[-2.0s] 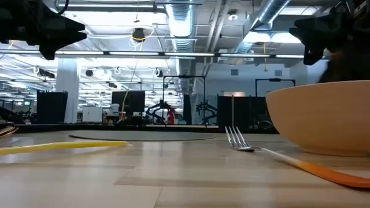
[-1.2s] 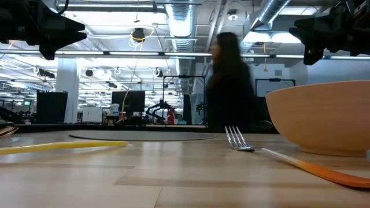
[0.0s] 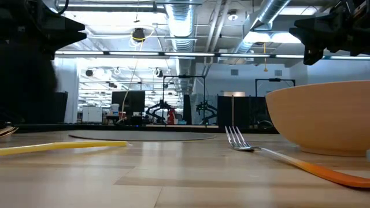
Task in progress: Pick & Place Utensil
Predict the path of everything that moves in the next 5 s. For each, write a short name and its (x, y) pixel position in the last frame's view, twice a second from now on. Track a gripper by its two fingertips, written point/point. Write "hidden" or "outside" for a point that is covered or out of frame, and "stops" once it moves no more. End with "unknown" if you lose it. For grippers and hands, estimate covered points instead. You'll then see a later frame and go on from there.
left gripper: (87, 36)/(85, 27) (87, 36)/(85, 27) (87, 36)/(85, 27) (87, 36)/(85, 27) (87, 36)/(85, 27) (87, 35)/(85, 25) (84, 23)/(79, 12) (83, 20)/(76, 7) (83, 19)/(76, 6) (104, 9)/(98, 2) (133, 3)/(128, 0)
right gripper: (289, 31)/(294, 23) (289, 31)/(294, 23) (289, 31)/(294, 23) (289, 31)/(294, 23) (289, 31)/(294, 23) (289, 31)/(294, 23) (289, 31)/(294, 23) (289, 29)/(294, 21) (289, 25)/(294, 17) (286, 12)/(292, 6) (251, 16)/(259, 5)

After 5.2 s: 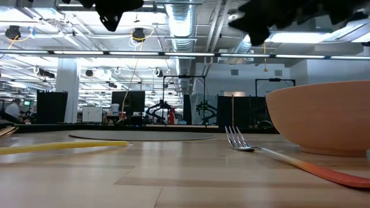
peach bowl: (335, 118) (335, 118) (335, 118) (335, 118) (335, 118) (280, 90) (177, 39) (163, 75) (162, 109) (158, 114) (150, 115)
left gripper: (143, 4)/(138, 0) (132, 21)/(126, 11) (128, 29)/(122, 15) (128, 30)/(122, 17) (128, 31)/(123, 18) (131, 34)/(128, 23) (131, 29)/(129, 19) (130, 23)/(131, 15) (129, 32)/(132, 26) (128, 40)/(132, 35) (128, 41)/(131, 36)
right gripper: (228, 24)/(238, 9) (237, 41)/(258, 35) (268, 78)/(280, 73) (288, 98)/(291, 90) (295, 107)/(297, 101) (279, 70)/(281, 67) (198, 39)/(200, 35) (181, 77)/(181, 73) (180, 105)/(178, 102) (178, 110)/(174, 108) (170, 112)/(166, 109)

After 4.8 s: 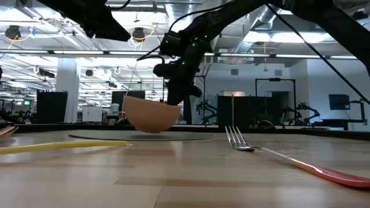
peach bowl: (152, 114) (146, 117) (144, 118) stops
left gripper: (128, 41)/(131, 36) (128, 41)/(131, 36) (128, 41)/(131, 36) (128, 41)/(131, 37) (126, 44)/(130, 39) (125, 46)/(129, 42) (127, 42)/(131, 37) (132, 31)/(135, 25) stops
right gripper: (172, 111)/(168, 109) (167, 113)/(164, 110) (162, 105)/(155, 101) (179, 78)/(172, 73) (202, 33)/(198, 29) outside outside outside outside outside outside

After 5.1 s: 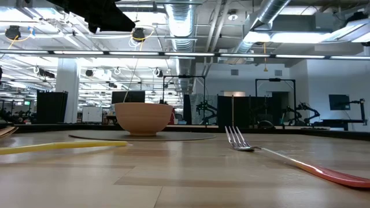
amber textured cup: hidden hidden hidden (241, 68) (212, 85) (197, 89) (193, 93) (190, 99) (187, 105) stops
right gripper: outside outside outside (243, 32)/(247, 30) (214, 60)/(217, 58) (196, 69)/(199, 68) (193, 72)/(195, 71) (191, 77)/(194, 75) (189, 81)/(192, 79) (188, 66)/(190, 64) (186, 44)/(189, 42)

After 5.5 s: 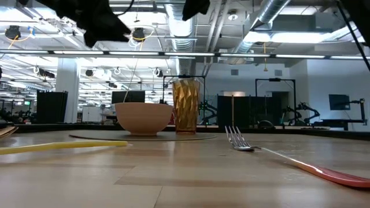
green-handled spoon: (3, 133) (3, 133) (3, 133) (3, 133) (15, 118) (58, 81) (107, 72) (130, 85) (132, 99) (133, 106) (134, 112)
left gripper: (129, 40)/(131, 32) outside outside outside (1, 116)/(5, 113) (58, 83)/(62, 81) (107, 74)/(111, 72) (123, 87)/(126, 86) (125, 100)/(128, 99) (126, 104)/(130, 103) (130, 96)/(137, 90)
right gripper: (184, 21)/(187, 18) (173, 43)/(173, 40) (162, 65)/(160, 62) (159, 67)/(156, 64) (159, 68)/(156, 65) (160, 69)/(157, 65) (167, 71)/(164, 68) (174, 74)/(171, 72) (177, 76)/(174, 73) (178, 75)/(175, 73) (177, 73)/(174, 70)

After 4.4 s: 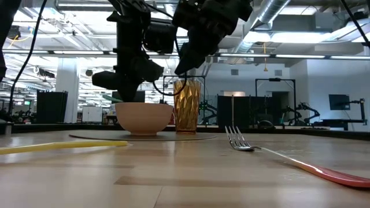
orange-handled fork: (299, 162) (299, 162) (299, 162) (299, 162) (299, 162) (299, 162) (299, 162) (299, 162) (290, 158) (236, 122) (155, 54)
left gripper: (125, 105)/(129, 104) (131, 100)/(138, 93) (111, 58)/(116, 55) (108, 53)/(112, 50) (108, 54)/(112, 49) (108, 55)/(111, 49) (109, 53)/(112, 47) (110, 52)/(113, 45) (111, 51)/(114, 44) (111, 49)/(115, 43) (112, 47)/(115, 41)
right gripper: (178, 76)/(175, 73) (177, 72)/(174, 70) (181, 78)/(178, 75) (206, 79)/(200, 73) (235, 79)/(226, 70) (262, 81)/(250, 69) (269, 110)/(255, 102) (276, 138)/(259, 135) (268, 150)/(252, 149) (211, 116)/(204, 114) (154, 53)/(147, 51)

